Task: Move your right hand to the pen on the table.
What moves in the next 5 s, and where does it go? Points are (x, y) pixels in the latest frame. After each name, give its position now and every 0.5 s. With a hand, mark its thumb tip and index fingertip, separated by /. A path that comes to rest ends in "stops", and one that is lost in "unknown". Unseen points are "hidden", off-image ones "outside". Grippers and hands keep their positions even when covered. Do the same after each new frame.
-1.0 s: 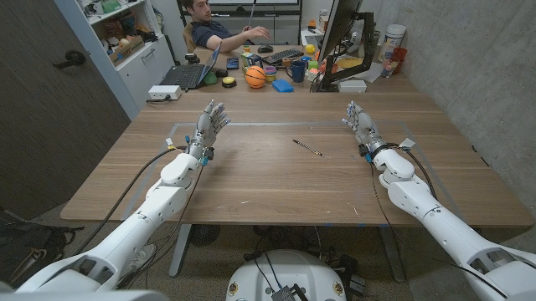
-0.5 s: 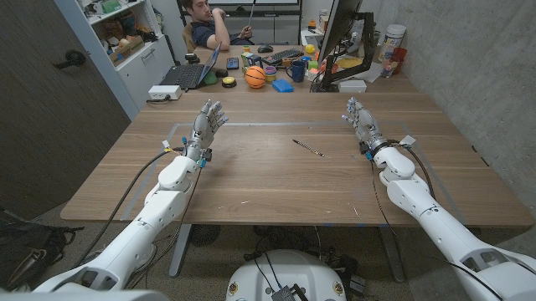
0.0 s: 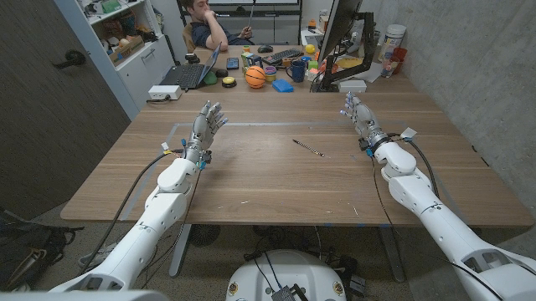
right robot hand: (348, 100)/(349, 93) (343, 91)/(345, 82) (336, 80)/(338, 73) (322, 82)/(327, 73) (311, 88)/(319, 76) (306, 94)/(316, 79) (301, 101)/(312, 83) (296, 107)/(306, 89) (290, 113)/(300, 96) (287, 120)/(296, 103) (289, 128)/(296, 111)

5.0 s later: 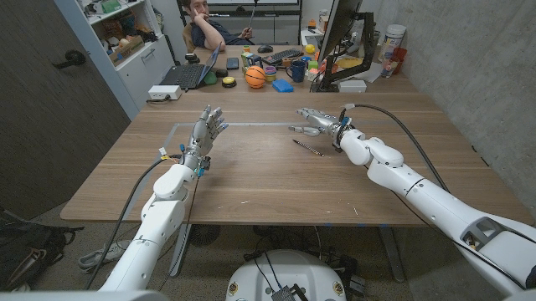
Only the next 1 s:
right robot hand: (289, 128)/(296, 111) (291, 135)/(297, 118) (293, 139)/(297, 123)

